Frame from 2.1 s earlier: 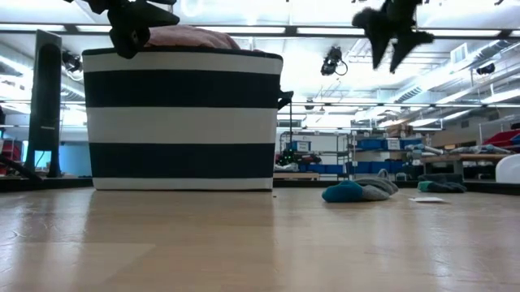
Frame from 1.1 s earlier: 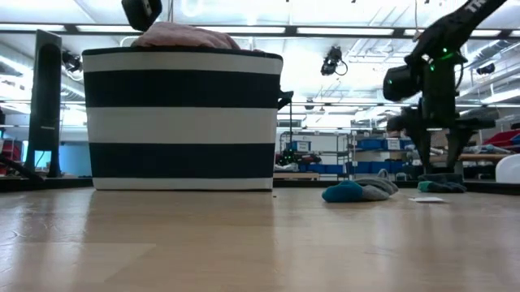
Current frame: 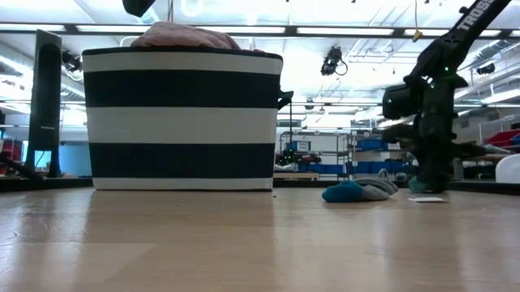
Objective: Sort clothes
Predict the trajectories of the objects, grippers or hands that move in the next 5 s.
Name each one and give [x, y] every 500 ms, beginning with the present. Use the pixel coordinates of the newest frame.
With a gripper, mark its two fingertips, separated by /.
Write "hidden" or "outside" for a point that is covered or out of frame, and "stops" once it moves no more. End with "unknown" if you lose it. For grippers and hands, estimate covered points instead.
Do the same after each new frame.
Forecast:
dark gray and green socks: [429, 181] [371, 133] hidden hidden hidden hidden hidden hidden hidden hidden hidden
striped fabric basket: [183, 118] [183, 118] [183, 118] [183, 118] [184, 118] [198, 118] stops
pink garment: [186, 45] [186, 45] [184, 51] [181, 56] [179, 62] hidden [187, 64] stops
robot's right gripper: [429, 186]/[431, 186] [376, 122]/[376, 122] [305, 33]/[305, 33] [240, 30]/[240, 30] [229, 117]/[229, 117] [236, 118]/[239, 120] [248, 56]/[257, 67] [293, 20]/[303, 34] [334, 7]/[345, 20] [361, 75]/[376, 84] [359, 150]/[377, 157]

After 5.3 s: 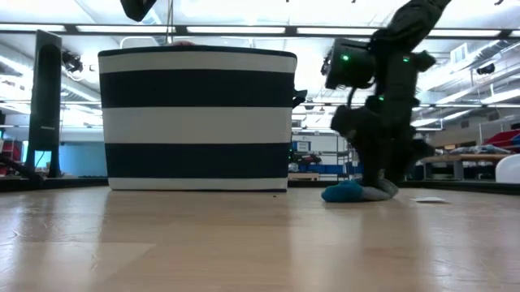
light gray and teal socks: [360, 191] [360, 180] [365, 134] [302, 31] [249, 9] hidden hidden hidden hidden hidden hidden
robot's left gripper: outside outside [177, 4]/outside [146, 1]/outside [148, 47]/[136, 32] [158, 90]/[148, 79] [158, 96]/[149, 86] [151, 79]/[145, 68] [132, 78]/[125, 67] [128, 76]/[119, 65] [123, 70]/[113, 58]
robot's right gripper: [371, 192]/[389, 196] [369, 189]/[370, 189] [375, 115]/[375, 116] [326, 12]/[326, 12] [274, 4]/[274, 4] [232, 23]/[232, 23] [220, 67]/[221, 67] [225, 68]/[226, 68] [225, 67]/[225, 68] [222, 67]/[228, 73] [237, 44]/[251, 60]

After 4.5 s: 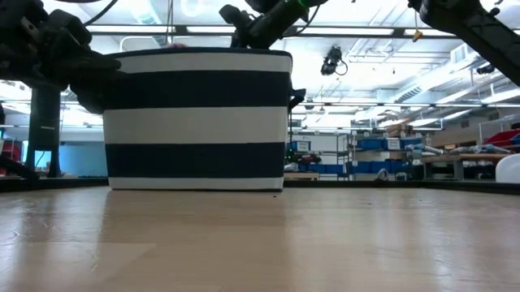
robot's left gripper: [128, 76]/[119, 65] [123, 70]/[113, 58] [123, 63]/[112, 50] [123, 60]/[112, 46] [123, 62]/[112, 50] [124, 46]/[113, 32] [124, 46]/[113, 33] [124, 42]/[113, 29] [125, 43]/[114, 31] [125, 48]/[114, 36] [123, 74]/[112, 64]
robot's right gripper: [222, 67]/[228, 73] [237, 44]/[251, 60] [288, 45]/[302, 56] [306, 25]/[316, 34] [302, 47]/[312, 65] [369, 116]/[369, 126] [387, 99]/[376, 120] [390, 95]/[380, 113] [425, 87]/[406, 108] [439, 88]/[418, 107] [455, 92]/[430, 114]

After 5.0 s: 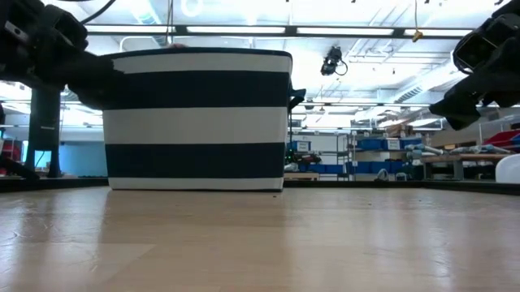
robot's left gripper: [123, 74]/[112, 64] [123, 80]/[111, 74] [124, 80]/[112, 76] [126, 64]/[115, 59] [127, 59]/[116, 54] stops
robot's right gripper: [455, 92]/[430, 114] [458, 96]/[432, 117] [459, 100]/[431, 117] [447, 86]/[421, 101] [441, 65]/[415, 82] stops

